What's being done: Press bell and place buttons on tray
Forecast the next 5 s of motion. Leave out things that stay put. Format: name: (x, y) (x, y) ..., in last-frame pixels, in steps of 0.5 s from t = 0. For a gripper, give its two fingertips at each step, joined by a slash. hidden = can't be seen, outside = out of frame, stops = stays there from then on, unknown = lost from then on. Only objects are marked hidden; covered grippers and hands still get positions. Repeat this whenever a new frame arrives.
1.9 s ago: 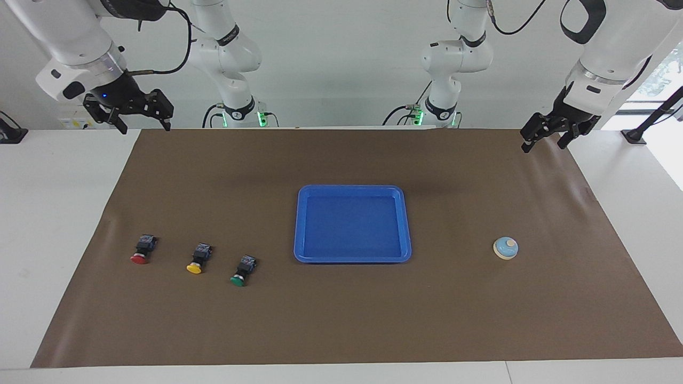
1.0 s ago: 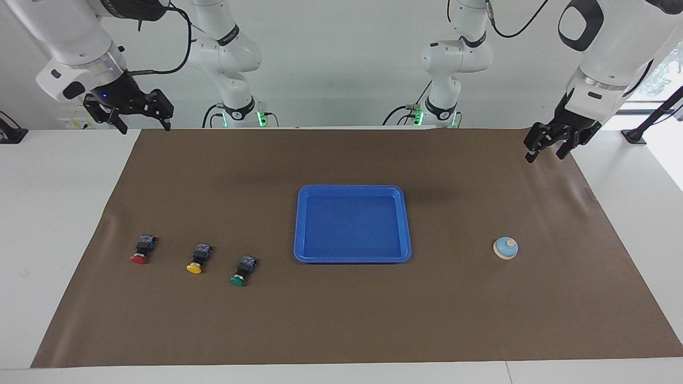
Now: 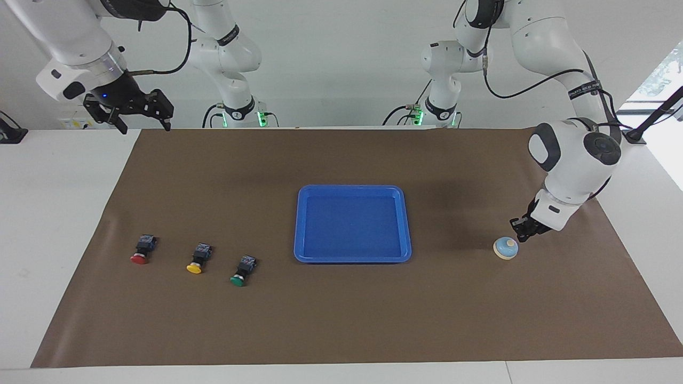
robot's left gripper: (525, 238)/(525, 238) (521, 238)/(521, 238) (516, 241)/(517, 241) (515, 242)/(516, 242) (527, 220)/(527, 220) (530, 169)/(551, 168) (518, 154)/(553, 153) (514, 152)/(549, 152) stops
robot's right gripper: (126, 130)/(166, 127) (126, 130)/(166, 127) (126, 130)/(166, 127) (126, 130)/(166, 127) (126, 130)/(166, 127) (126, 130)/(166, 127) (126, 130)/(167, 128) (123, 155)/(163, 154) (117, 197)/(153, 198) (124, 224)/(158, 225) (119, 233)/(152, 235)

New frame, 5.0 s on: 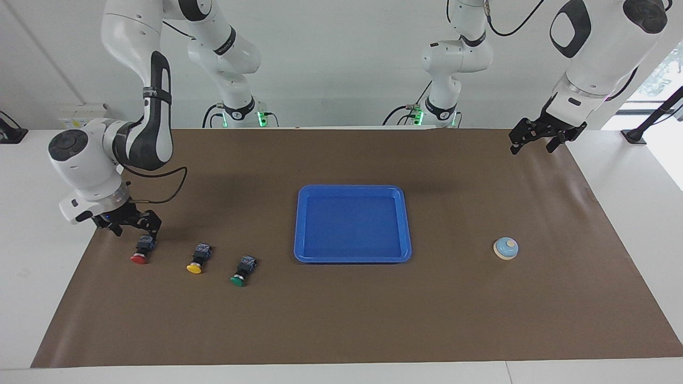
red push button: (143, 249) (143, 249) (144, 249) (147, 247) (176, 235) (243, 219) (298, 219) (323, 220) stops
robot's right gripper: (119, 234)/(152, 236) (126, 248)/(158, 249) (137, 251)/(155, 252) (139, 251)/(153, 252) (157, 236)/(171, 237) (242, 215)/(256, 219) (305, 211)/(318, 215) (316, 223)/(328, 227) (312, 220)/(331, 226) (269, 217)/(297, 229) (228, 242)/(256, 252)

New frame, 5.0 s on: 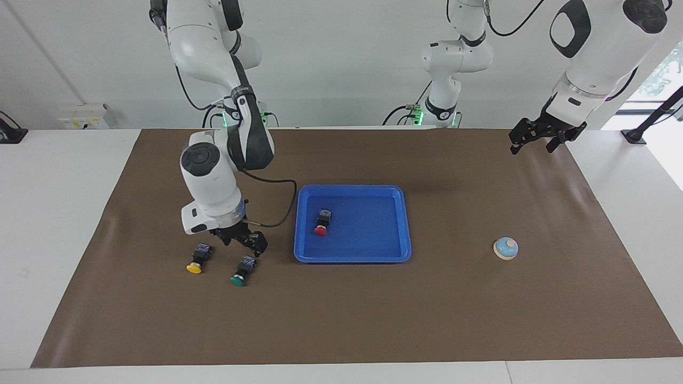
green push button: (243, 271) (243, 271) (241, 270) (251, 261) (310, 229) (352, 214) stops
robot's right gripper: (228, 243)/(257, 254) (231, 261)/(258, 271) (238, 265)/(254, 271) (242, 260)/(254, 265) (307, 224)/(320, 227) (348, 210)/(360, 212) (346, 216)/(357, 219) (341, 210)/(364, 215) (311, 208)/(339, 219) (223, 220)/(254, 229) (174, 233)/(204, 239)

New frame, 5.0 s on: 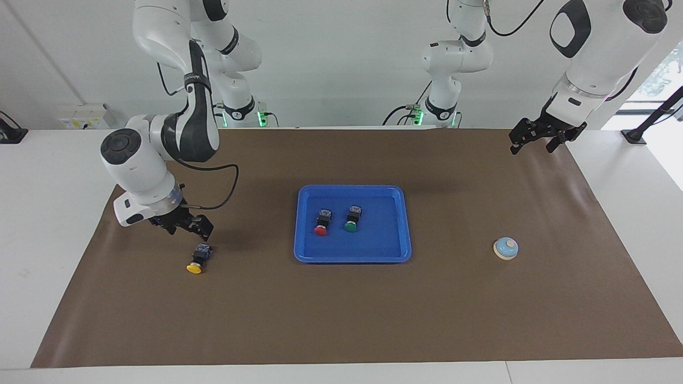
yellow push button: (198, 258) (198, 258) (198, 258) (197, 258) (219, 250) (286, 227) (346, 212) (378, 214) stops
robot's right gripper: (174, 232)/(205, 238) (177, 241)/(205, 247) (183, 248)/(211, 253) (191, 252)/(205, 254) (210, 243)/(224, 245) (279, 217)/(293, 219) (339, 202)/(353, 205) (372, 207)/(385, 209) (373, 213)/(385, 215) (366, 204)/(389, 209) (320, 197)/(350, 208)

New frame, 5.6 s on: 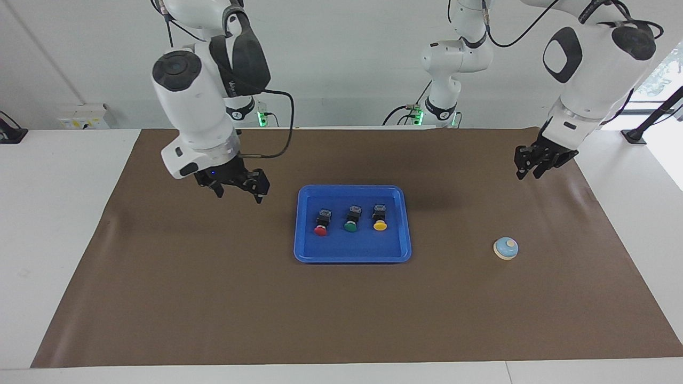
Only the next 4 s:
robot's left gripper: (522, 176)/(539, 175) (529, 228)/(529, 228) (527, 242)/(527, 242) (521, 242)/(521, 242) (517, 245)/(517, 245) (519, 242)/(520, 242) (528, 203)/(555, 200) (529, 159)/(564, 156) (522, 152)/(557, 149)
robot's right gripper: (222, 194)/(258, 199) (162, 169)/(201, 168) (132, 122)/(171, 121) (133, 111)/(173, 111) (133, 129)/(174, 130) stops

